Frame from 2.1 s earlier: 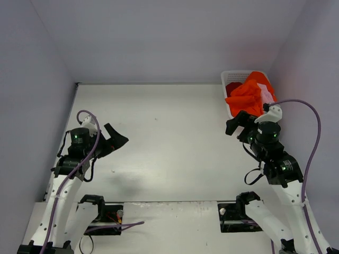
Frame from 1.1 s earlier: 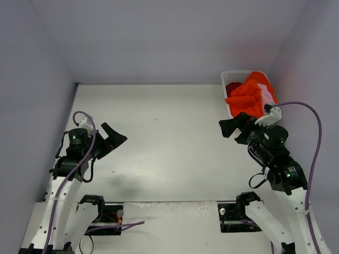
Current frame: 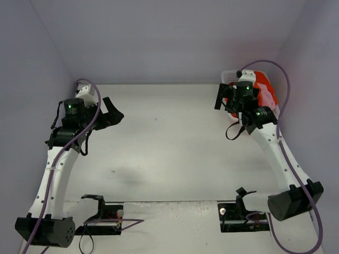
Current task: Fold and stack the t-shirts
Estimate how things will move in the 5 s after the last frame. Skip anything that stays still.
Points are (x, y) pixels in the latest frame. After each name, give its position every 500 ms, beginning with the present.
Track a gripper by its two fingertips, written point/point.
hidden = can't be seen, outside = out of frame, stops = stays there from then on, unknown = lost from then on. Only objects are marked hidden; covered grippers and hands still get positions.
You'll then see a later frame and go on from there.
orange t-shirt: (246, 99) (246, 99) (246, 99) (246, 99) (246, 99) (246, 99) (245, 98) (241, 92) (230, 87) (215, 91) (200, 95)
robot's left gripper: (106, 119)/(122, 115) (108, 120)/(124, 115) (107, 120)/(123, 115) (106, 121)/(121, 115) (106, 124)/(121, 118) (107, 125)/(122, 119) (111, 127)/(126, 121) (108, 127)/(123, 120) (113, 121)/(128, 115) (133, 106)/(148, 103) (149, 101)/(163, 98)
robot's right gripper: (219, 102)/(240, 105) (230, 100)/(250, 103) (243, 96)/(262, 101) (246, 91)/(263, 97) (244, 82)/(259, 89) (241, 82)/(253, 87) (248, 83)/(248, 83) (258, 61)/(258, 61) (246, 56)/(246, 56) (215, 65)/(215, 65) (205, 67)/(205, 67)

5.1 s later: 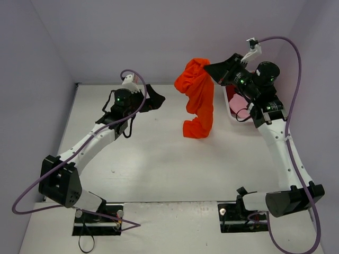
orange t-shirt: (198, 96) (193, 104) (190, 110) (190, 110) (190, 110) (188, 112) (184, 118) (178, 120) (168, 120) (164, 116) (157, 120)
robot's left gripper: (150, 100)/(164, 97) (157, 89)/(168, 87) (158, 89)/(167, 87) (164, 98)/(174, 95) (169, 99)/(169, 99) (167, 100)/(167, 100) (161, 96)/(161, 96) (154, 91)/(154, 91) (146, 87)/(146, 87) (139, 80)/(139, 80) (143, 80)/(143, 80)
robot's right gripper: (204, 67)/(204, 67) (191, 82)/(191, 82) (192, 86)/(192, 86) (192, 86)/(192, 86) (192, 85)/(192, 85) (193, 88)/(193, 88) (196, 104)/(196, 104) (192, 119)/(192, 119) (193, 124)/(193, 124) (194, 119)/(194, 119) (167, 145)/(167, 145)

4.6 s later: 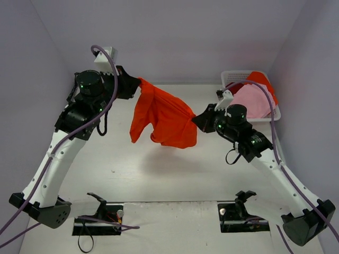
orange t-shirt: (163, 115) (156, 121) stops
robot's left gripper: (139, 79)/(139, 79) (144, 79)/(144, 79) (149, 80)/(149, 80) stops
robot's right gripper: (193, 120)/(193, 120) (164, 147)/(164, 147) (152, 157)/(166, 152) (178, 112)/(199, 110) (158, 111)/(176, 106) (146, 125)/(162, 119) (148, 132)/(164, 127) (141, 141)/(156, 135) (139, 143)/(154, 137) (138, 146)/(152, 140) (140, 146)/(150, 141)

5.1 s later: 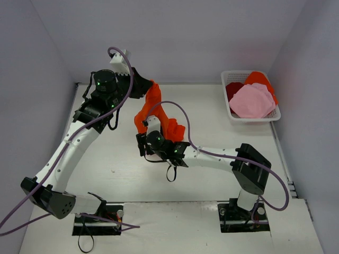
orange t-shirt: (157, 123) (158, 123) (158, 123) (158, 124) (158, 124) (159, 125) (166, 129) (173, 124) (179, 109) (186, 94) (202, 87)
robot's left gripper: (151, 81)/(151, 81) (151, 81)/(151, 81) (151, 82)/(151, 82) (151, 84)/(151, 84) (151, 84)/(151, 84) (150, 84)/(150, 84) (142, 87)/(157, 88) (143, 98)/(158, 99) (143, 105)/(157, 105) (148, 109)/(161, 110) (163, 118)/(172, 118)
robot's right gripper: (140, 146)/(150, 142) (141, 147)/(151, 143) (138, 143)/(147, 139) (138, 141)/(145, 138) (140, 140)/(143, 139) (145, 139)/(145, 139) (171, 110)/(171, 110) (168, 92)/(168, 92) (177, 58)/(177, 58) (189, 30)/(189, 30) (220, 27)/(220, 27)

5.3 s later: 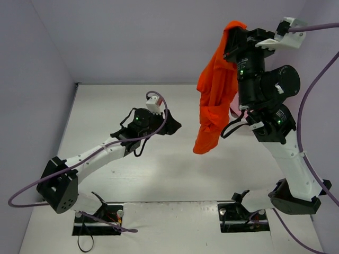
orange t-shirt: (218, 87) (206, 90) (195, 90) (205, 98) (204, 94) (201, 95) (210, 100) (217, 101) (214, 103) (213, 103) (211, 109)
robot's left gripper: (173, 123)/(180, 124) (191, 125)/(201, 128) (194, 100)/(207, 104) (182, 133)/(194, 135) (192, 162)/(205, 168) (178, 135)/(191, 137) (177, 134)/(191, 136) (175, 154)/(187, 157) (191, 123)/(204, 126) (184, 147)/(197, 150) (189, 168)/(202, 171)
robot's right gripper: (231, 22)/(231, 22) (216, 36)/(216, 36) (209, 44)/(209, 44) (218, 42)/(218, 42) (212, 36)/(212, 36) (213, 38)/(213, 38) (225, 36)/(225, 36) (234, 36)/(234, 36) (227, 42)/(227, 42) (232, 41)/(232, 41) (230, 42)/(230, 42)

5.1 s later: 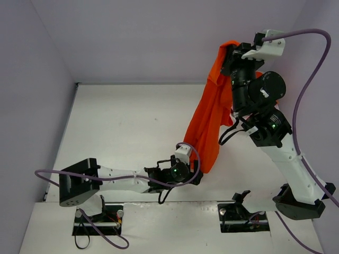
orange t-shirt: (211, 110) (211, 103) (221, 104) (220, 108) (219, 110) (218, 109) (219, 109) (219, 108) (210, 114) (196, 117) (188, 117)
robot's left gripper: (189, 169)/(202, 172) (187, 182)/(200, 186) (177, 149)/(190, 150) (184, 136)/(195, 137) (195, 140)/(204, 141) (198, 139)/(205, 140) (202, 146)/(207, 146) (204, 146)/(204, 146) (173, 121)/(173, 121) (133, 113)/(133, 113) (112, 98)/(112, 98)
robot's right gripper: (229, 42)/(229, 42) (231, 40)/(231, 40) (251, 43)/(251, 43) (243, 46)/(243, 46) (236, 47)/(236, 47) (234, 47)/(234, 47) (234, 47)/(234, 47) (235, 47)/(235, 47) (245, 52)/(245, 52) (247, 62)/(247, 62) (251, 77)/(251, 77)

